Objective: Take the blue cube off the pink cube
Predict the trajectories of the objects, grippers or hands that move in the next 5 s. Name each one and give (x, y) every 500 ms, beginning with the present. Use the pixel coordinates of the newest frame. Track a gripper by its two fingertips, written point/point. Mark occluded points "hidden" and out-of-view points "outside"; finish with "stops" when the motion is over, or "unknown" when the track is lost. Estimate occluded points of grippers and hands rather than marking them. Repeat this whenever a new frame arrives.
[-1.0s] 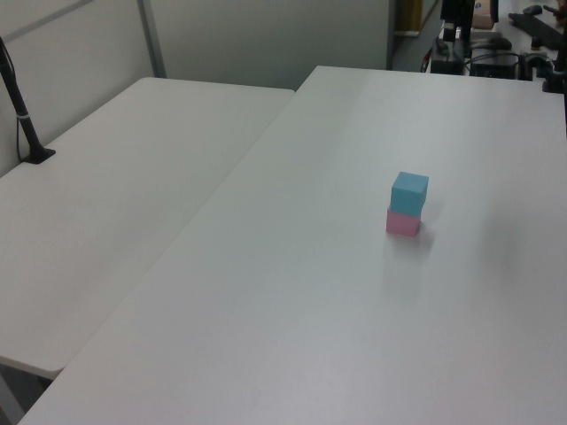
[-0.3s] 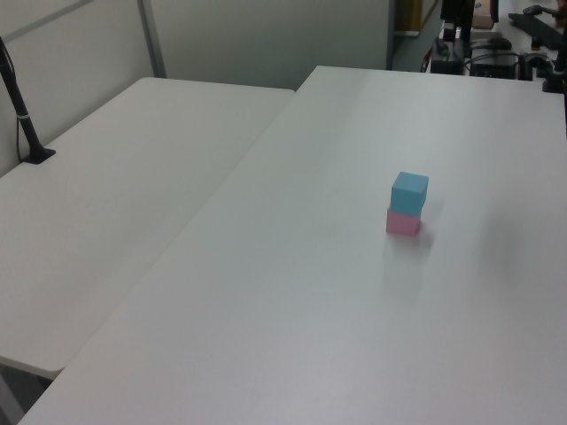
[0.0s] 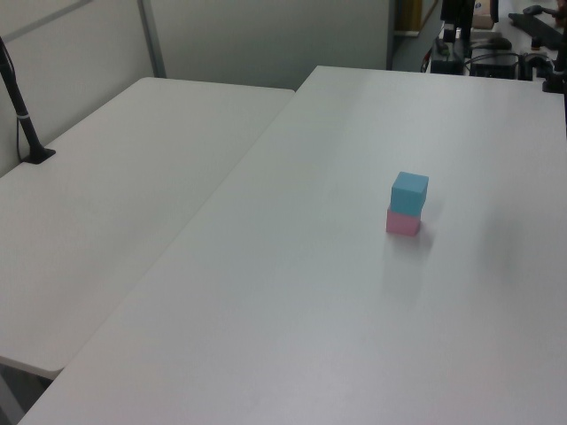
blue cube: (409, 194) (409, 194) (409, 194) (409, 194) (409, 194) (409, 194) (409, 194) (408, 195) (404, 201) (399, 235) (394, 259)
gripper: (463, 29)/(450, 43) (469, 35)/(458, 50) (467, 38)/(458, 53) (451, 65)/(453, 80) (415, 136)/(410, 157) (411, 151)/(401, 172) (415, 169)/(405, 193) (415, 182)/(406, 200) (410, 189)/(401, 206) (405, 224)/(396, 243) (401, 242)/(388, 271)

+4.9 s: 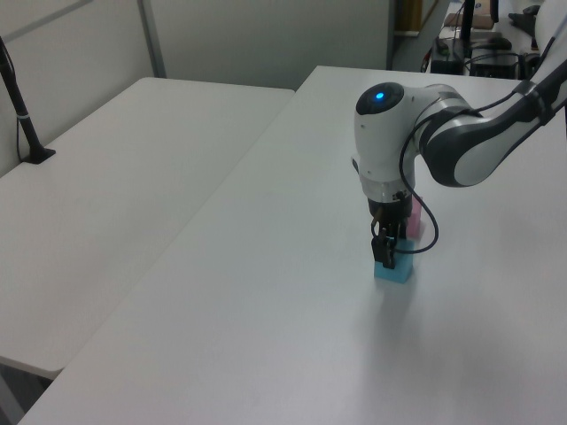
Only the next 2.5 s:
gripper: (401, 243)/(390, 267) (395, 224)/(378, 256) (423, 126)/(397, 152) (457, 33)/(437, 50) (451, 23)/(434, 36) (447, 32)/(427, 45)

